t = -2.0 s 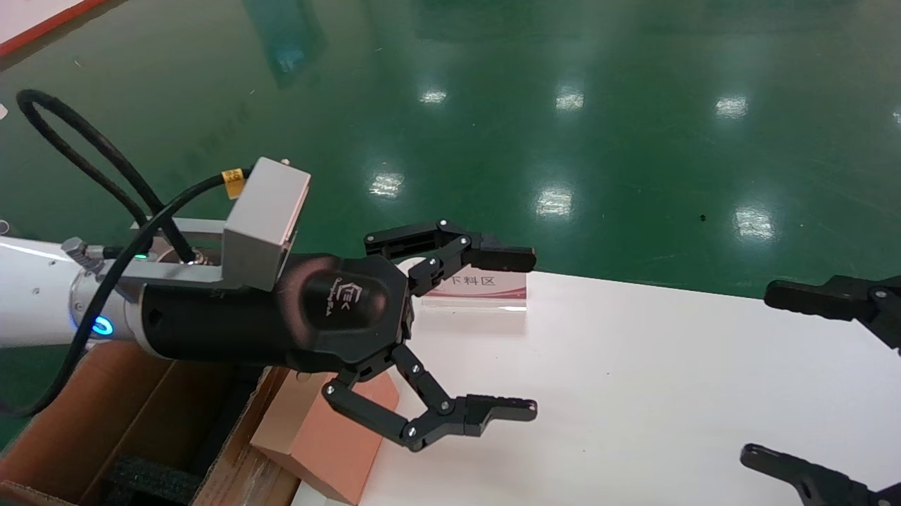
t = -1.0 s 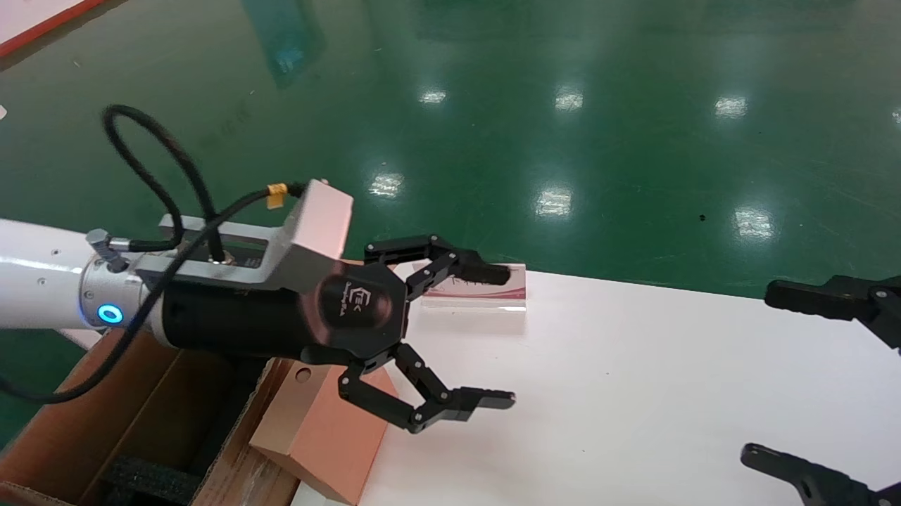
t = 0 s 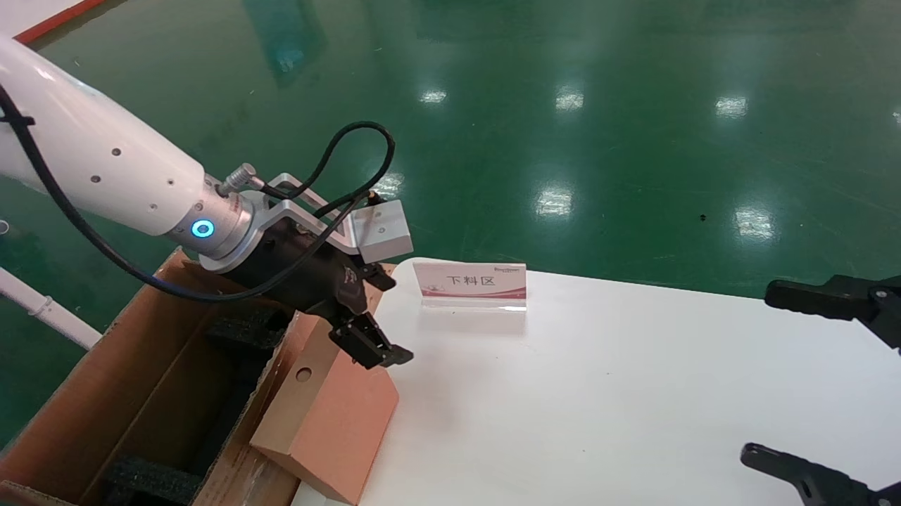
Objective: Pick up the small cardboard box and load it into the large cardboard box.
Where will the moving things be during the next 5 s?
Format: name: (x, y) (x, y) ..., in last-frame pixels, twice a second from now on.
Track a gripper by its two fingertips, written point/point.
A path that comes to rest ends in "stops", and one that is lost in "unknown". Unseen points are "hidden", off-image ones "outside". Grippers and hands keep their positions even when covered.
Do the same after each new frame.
small cardboard box: (328, 409) (327, 409) (324, 408) (322, 408) (323, 408) (326, 409) (329, 409) (330, 409) (331, 410) (334, 402) (344, 359)
robot's left gripper: (415, 342)/(406, 282) (373, 349)/(359, 294) (344, 373)/(327, 317) (337, 387)/(317, 331) (347, 378)/(326, 325) (351, 380)/(329, 328) (356, 399)/(333, 346) (357, 415)/(334, 361) (356, 415)/(334, 362) (355, 409)/(337, 367) (357, 386)/(347, 363)
robot's right gripper: outside/(895, 341) outside/(895, 341) outside/(895, 341) outside/(895, 341) outside/(895, 341) outside/(895, 340) outside/(895, 340) outside/(896, 340) outside/(894, 341) (873, 496)/(876, 350) (846, 444)/(850, 377)

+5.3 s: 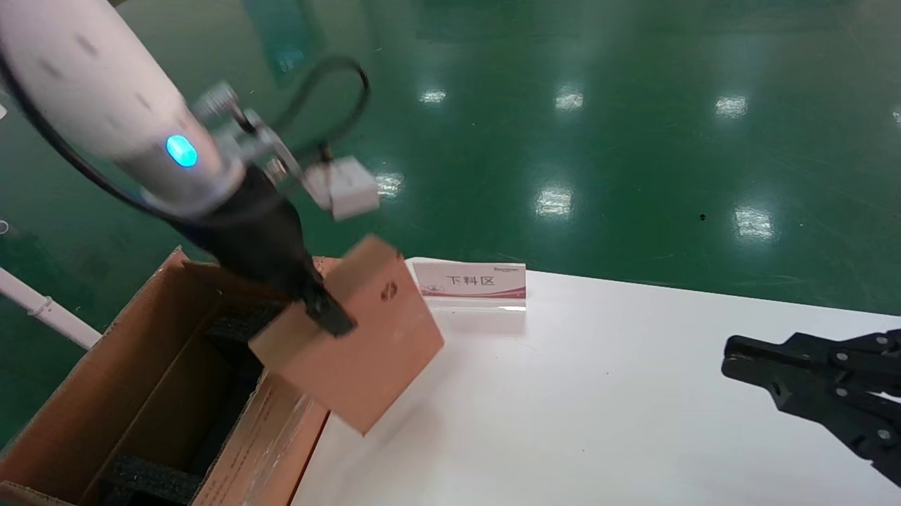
small cardboard box: (349, 333) (259, 169) (129, 267) (113, 344) (121, 367) (131, 378) (122, 365) (123, 366) (124, 368) (124, 371) (130, 374)
robot's left gripper: (361, 315)/(351, 298) (278, 175)/(266, 159) (165, 236)/(152, 221) (136, 306)/(122, 294) (144, 336)/(130, 325) (154, 348)/(140, 339) (147, 337)/(133, 327) (144, 338)/(131, 328) (146, 337)/(134, 327) (146, 339)/(136, 331) (150, 343)/(140, 335)
robot's right gripper: (842, 424)/(843, 392) (841, 412)/(841, 403) (841, 412)/(841, 403) (842, 426)/(844, 391) (856, 467)/(860, 364) outside/(886, 344) outside/(896, 340) stops

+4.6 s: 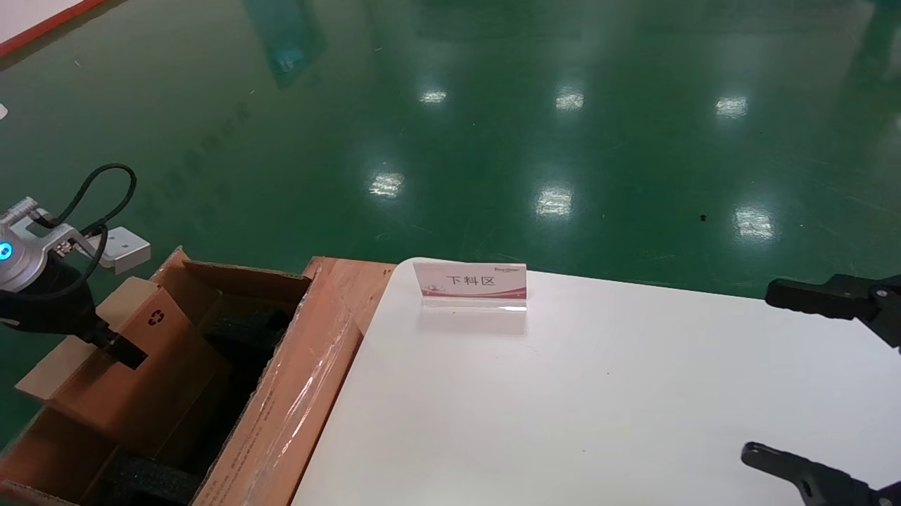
small cardboard box: (124, 371) (131, 375) (128, 379) (128, 386) (129, 394) (213, 441) stops
robot's left gripper: (147, 340)/(137, 332) (150, 345)/(140, 337) (145, 354)/(135, 347) (144, 364)/(133, 357) (146, 367)/(128, 355) (160, 359)/(130, 336) (240, 285)/(208, 250) (298, 264)/(270, 220) (391, 301)/(373, 247) (484, 350)/(474, 277) (546, 386)/(539, 285)

